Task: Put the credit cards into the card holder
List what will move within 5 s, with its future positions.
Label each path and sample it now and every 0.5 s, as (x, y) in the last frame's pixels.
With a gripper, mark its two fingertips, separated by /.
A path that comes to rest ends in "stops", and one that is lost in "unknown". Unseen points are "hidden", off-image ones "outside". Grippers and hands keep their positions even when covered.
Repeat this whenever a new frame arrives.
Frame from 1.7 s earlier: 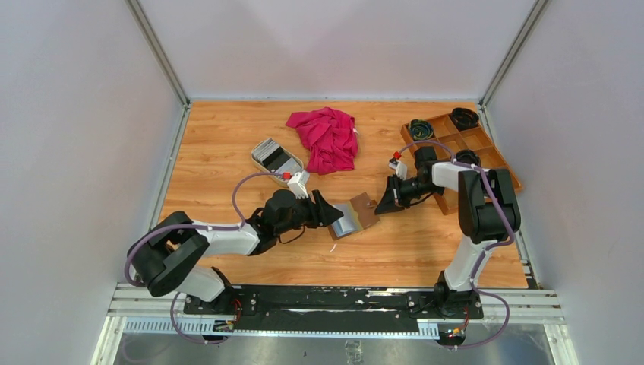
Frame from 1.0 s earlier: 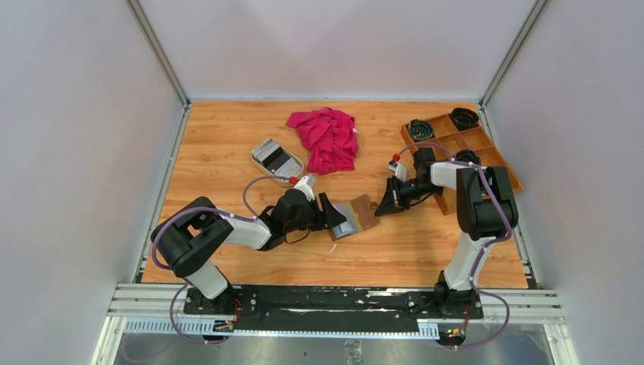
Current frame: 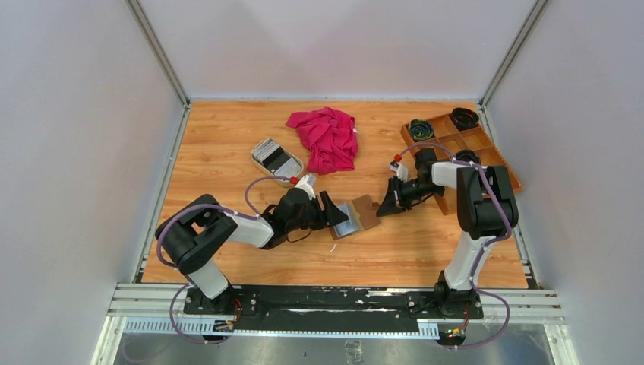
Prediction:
robot's left gripper: (336, 220)/(348, 217) (345, 216)/(357, 213) (349, 214)/(360, 211) (356, 206)/(367, 203) (362, 202)/(372, 199) (367, 201)/(373, 199) (366, 204)/(372, 202) (366, 204)/(372, 202) (365, 204)/(373, 201) (355, 203)/(363, 200) (345, 214)/(353, 212)
robot's right gripper: (377, 214)/(377, 214) (377, 214)/(377, 214) (379, 202)/(386, 202) (387, 191)/(390, 188) (383, 209)/(383, 209) (385, 211)/(386, 211) (383, 195)/(384, 193) (365, 220)/(365, 217) (371, 215)/(371, 213) (373, 218)/(373, 217) (369, 223)/(370, 222)

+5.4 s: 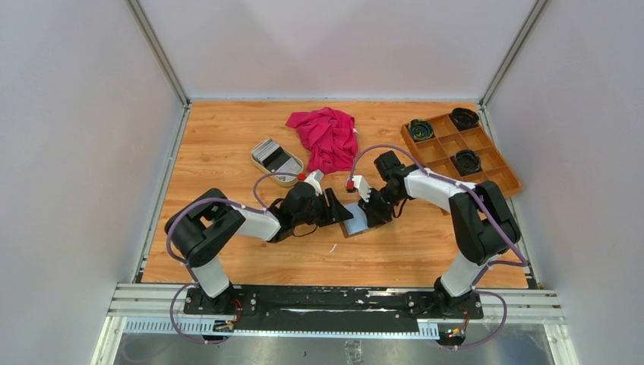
brown card holder with clear sleeves: (364, 217) (364, 217) (364, 217) (365, 216) (367, 215) (369, 215) (370, 213) (371, 208) (370, 203) stops
robot's left gripper: (344, 217)/(353, 215) (346, 215)/(355, 212) (346, 216)/(354, 214) (353, 214)/(361, 211) (361, 211)/(370, 208) (363, 211)/(372, 208) (363, 210)/(371, 206) (362, 209)/(371, 205) (361, 207)/(370, 204) (371, 191)/(379, 188) (370, 194)/(378, 190)
robot's right gripper: (369, 226)/(369, 224) (369, 226)/(369, 224) (369, 226)/(369, 225) (369, 226)/(369, 225) (372, 219)/(373, 212) (361, 223)/(361, 218) (366, 226)/(366, 221) (376, 213)/(377, 210) (375, 208)/(378, 203) (381, 194)/(390, 179) (382, 189)/(392, 180)

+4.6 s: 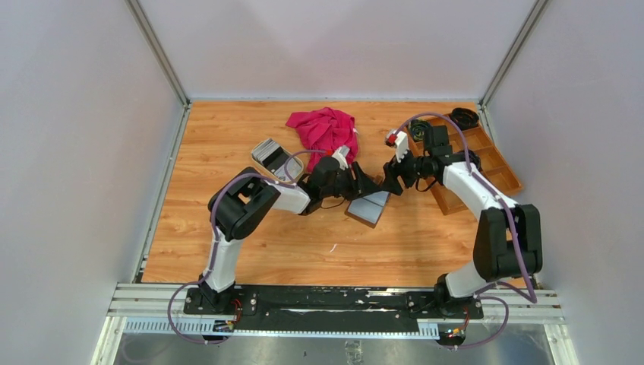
brown card holder with clear sleeves: (369, 202) (369, 201) (369, 201) (368, 223) (364, 223) stops
robot's left gripper: (372, 193)/(380, 189) (370, 194)/(378, 190) (367, 196)/(375, 193) (355, 216)/(364, 213) (363, 222)/(372, 218) (363, 216)/(371, 213) (360, 214)/(368, 212) (336, 219)/(345, 220) (284, 220)/(311, 222) (306, 236)/(326, 234) (329, 239)/(349, 236)
robot's right gripper: (381, 188)/(391, 175) (382, 192)/(392, 183) (386, 191)/(386, 191) (385, 214)/(385, 214) (377, 213)/(382, 214) (385, 196)/(389, 190) (373, 218)/(373, 218) stops

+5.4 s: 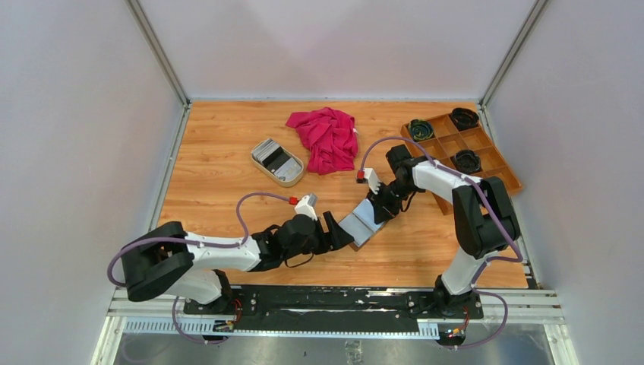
robot's left gripper: (337, 241)/(353, 237) (347, 234)/(357, 230) (348, 230)/(358, 226) stops

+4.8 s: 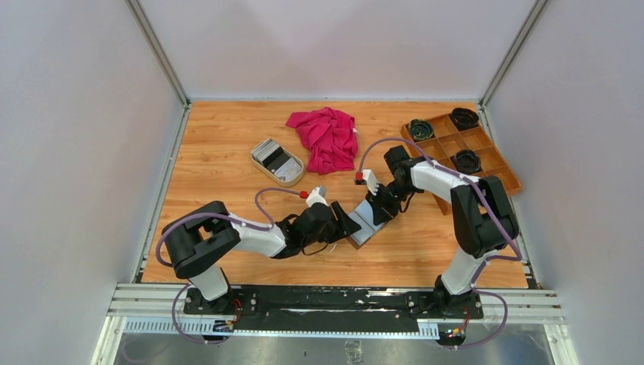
robot's left gripper: (349, 230)/(360, 225) (350, 228)/(360, 223) (352, 223)/(363, 218) (356, 222)/(363, 219) (355, 223)/(362, 219) (352, 226)/(360, 222) (354, 225)/(360, 222) (354, 225)/(360, 222) (359, 222)/(365, 219) (361, 217)/(367, 214) (373, 209)/(378, 205)
robot's right gripper: (374, 224)/(375, 223) (374, 224)/(375, 223) (373, 224)/(374, 223) (373, 226)/(373, 225) (372, 226)/(373, 225) (372, 226)/(373, 225) (372, 226)/(373, 225) (372, 226)/(373, 225) (372, 226)/(372, 225) (374, 220)/(375, 218) (384, 205)/(385, 203)

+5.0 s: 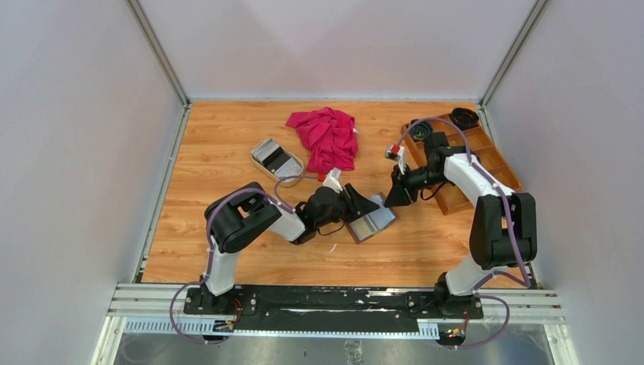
robot's left gripper: (373, 209)/(378, 205) (375, 210)/(381, 207) (369, 204)/(375, 202) (312, 179)/(333, 185) (280, 151)/(305, 161) (279, 158)/(297, 167) (281, 165)/(293, 171) (286, 165)/(286, 165) (286, 162)/(286, 162) (279, 162)/(280, 162) (279, 158)/(279, 158)
robot's right gripper: (384, 205)/(385, 203) (384, 207)/(384, 206) (384, 213)/(384, 213) (392, 189)/(397, 177) (381, 185)/(385, 168) (380, 194)/(384, 178) (380, 195)/(384, 180) stops

